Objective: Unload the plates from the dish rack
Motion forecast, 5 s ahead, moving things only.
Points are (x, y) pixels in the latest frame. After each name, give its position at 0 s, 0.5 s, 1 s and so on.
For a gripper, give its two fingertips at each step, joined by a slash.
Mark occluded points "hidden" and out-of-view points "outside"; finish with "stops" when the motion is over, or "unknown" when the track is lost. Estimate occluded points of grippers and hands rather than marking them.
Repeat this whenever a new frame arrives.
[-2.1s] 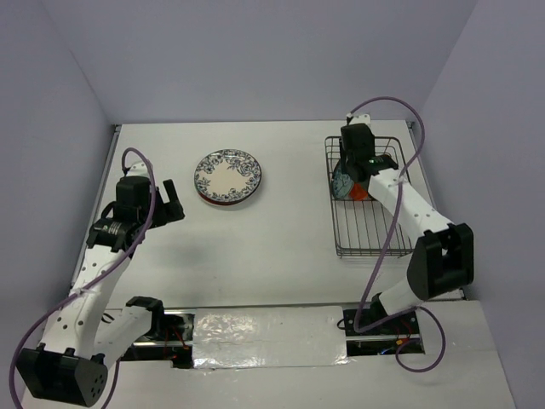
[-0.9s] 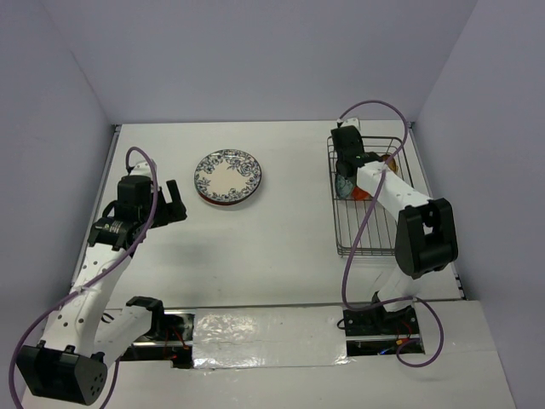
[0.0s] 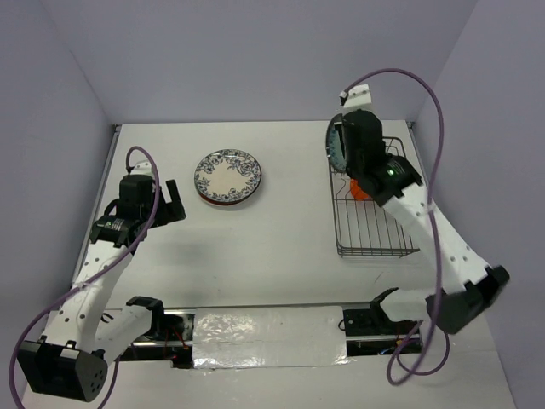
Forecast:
small teal patterned plate: (337, 143) (274, 227) (259, 235) stops
robot's right gripper: (358, 134)/(360, 134) (289, 217)/(290, 217) (274, 224)/(274, 224) (266, 223)/(288, 219) (325, 160)/(356, 160) (362, 160)/(390, 159) (371, 170)/(384, 168) (378, 165)/(379, 165) (377, 166)/(378, 165) (381, 161)/(382, 161) (378, 134)/(380, 134)

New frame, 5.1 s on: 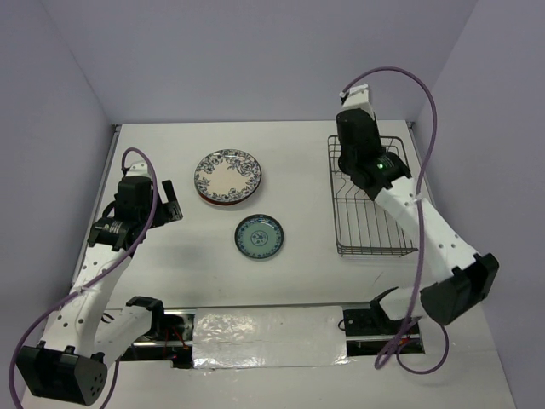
small orange plate: hidden (302, 179) (261, 228) (259, 235) stops
robot's right gripper: (373, 134)/(375, 134) (289, 194)/(290, 194) (275, 220)/(276, 220) (277, 223)/(278, 222) (267, 222)/(289, 218) (301, 180)/(330, 177) (381, 163)/(408, 162) (395, 164)/(400, 163) (396, 161)/(396, 161) (389, 160)/(389, 160) (392, 161)/(392, 161)

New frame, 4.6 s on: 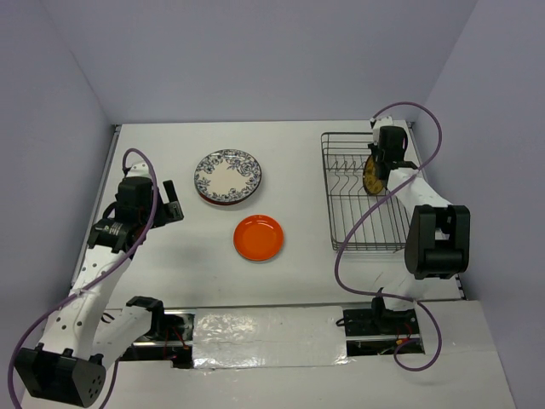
small yellow patterned plate: (376, 173) (378, 173) (379, 174) hidden (319, 169) (265, 225) (262, 236) stops
robot's left gripper: (148, 215)/(179, 207) (148, 215)/(179, 207) (148, 215)/(179, 207) (148, 215)/(179, 207) (140, 215)/(171, 206) (139, 215)/(171, 206) (140, 216)/(172, 206) (141, 216)/(172, 206) (132, 217)/(164, 205) (105, 221)/(138, 204) (101, 223)/(133, 205)
robot's right gripper: (390, 160)/(390, 160) (393, 161)/(393, 161) (393, 155)/(393, 155) (395, 136)/(395, 136) (329, 147)/(329, 147) (280, 211)/(280, 211) (270, 222)/(280, 222) (264, 211)/(285, 207) (329, 186)/(362, 186) (366, 202)/(401, 205) (378, 208)/(414, 211)

